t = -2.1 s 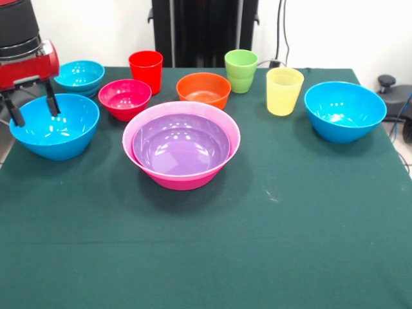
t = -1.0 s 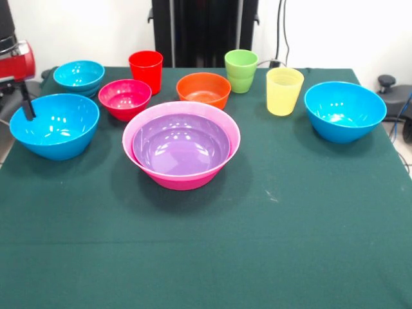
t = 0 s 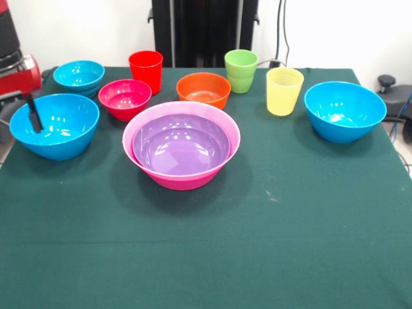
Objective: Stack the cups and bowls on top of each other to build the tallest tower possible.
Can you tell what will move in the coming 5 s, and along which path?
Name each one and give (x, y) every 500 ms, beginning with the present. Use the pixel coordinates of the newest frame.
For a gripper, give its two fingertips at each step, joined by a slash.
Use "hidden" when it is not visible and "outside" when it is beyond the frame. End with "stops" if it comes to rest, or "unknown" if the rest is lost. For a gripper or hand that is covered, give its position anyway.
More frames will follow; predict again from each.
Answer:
gripper: (39, 133)/(13, 142) (58, 141)/(33, 151) (61, 151)/(37, 161) (60, 155)/(36, 164) (60, 154)/(35, 164) (52, 139)/(26, 149) (37, 117)/(9, 127) (31, 116)/(3, 126) (28, 114)/(0, 122) (36, 109)/(9, 118) (39, 109)/(12, 118)

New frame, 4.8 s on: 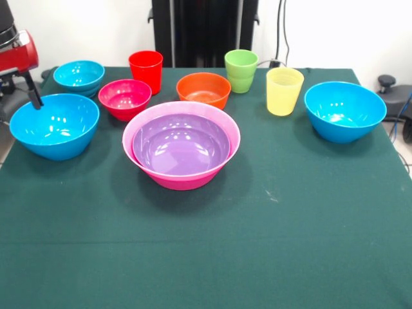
gripper: (38, 109)/(12, 118) (39, 109)/(12, 118) (40, 111)/(15, 120) (48, 116)/(24, 126) (48, 120)/(24, 129) (33, 110)/(9, 120) (19, 118)/outside (16, 133)/outside (29, 121)/(3, 129) (26, 118)/outside (33, 122)/(9, 130)

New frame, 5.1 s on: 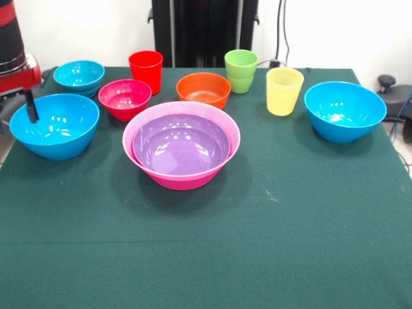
large blue bowl: (55, 126) (55, 126) (53, 122) (50, 121) (54, 118) (63, 125) stops
gripper: (34, 123)/(10, 131) (45, 128)/(21, 137) (49, 133)/(26, 141) (45, 145)/(22, 153) (50, 148)/(28, 157) (38, 142)/(15, 150) (11, 114)/outside outside (2, 104)/outside (20, 102)/outside (26, 104)/outside

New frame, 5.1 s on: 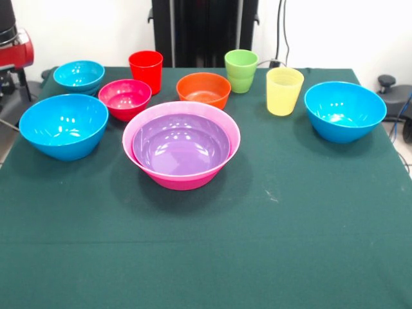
large blue bowl: (64, 127) (64, 127) (64, 127) (64, 127) (66, 126) (71, 125) (76, 122) (81, 121) (88, 123) stops
gripper: (27, 105)/(2, 113) (41, 117)/(16, 126) (49, 126)/(25, 135) (53, 130)/(29, 138) (65, 139)/(43, 148) (77, 149)/(56, 158) (81, 153)/(60, 162) (81, 155)/(59, 164) (74, 154)/(65, 158) (74, 154)/(66, 157) (70, 151)/(65, 153)

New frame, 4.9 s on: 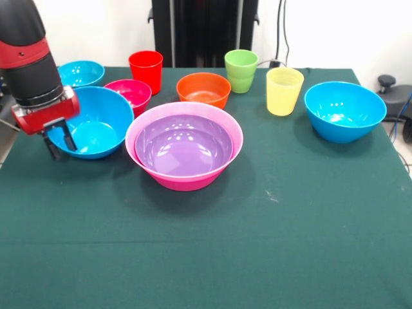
large blue bowl: (89, 122) (96, 107) (97, 64) (92, 45) (104, 43) (120, 42) (127, 40) (132, 38) (138, 34) (144, 31) (151, 28)
gripper: (73, 153)/(66, 156) (68, 127)/(68, 127) (66, 86)/(66, 86) (55, 67)/(55, 67) (70, 62)/(70, 62) (90, 61)/(90, 61) (97, 61)/(97, 61) (100, 58)/(100, 58) (108, 52)/(108, 52) (113, 47)/(113, 47) (121, 42)/(121, 42)

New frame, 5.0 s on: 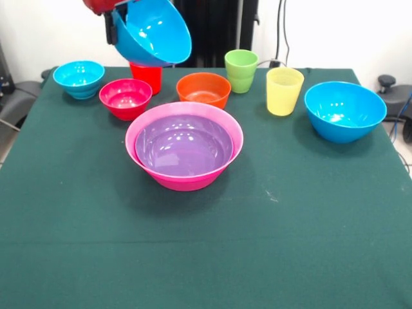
large blue bowl: (151, 28) (165, 29) (171, 33) (174, 54) (177, 66) (178, 68) (173, 73) (182, 71) (190, 60) (185, 46) (180, 41)
gripper: (121, 42)/(121, 42) (134, 41)/(134, 41) (140, 43)/(140, 43) (142, 67)/(142, 67) (146, 80)/(146, 80) (151, 81)/(151, 81) (153, 90)/(153, 90) (155, 91)/(155, 91) (162, 69)/(162, 69) (152, 59)/(152, 59) (145, 52)/(145, 52)

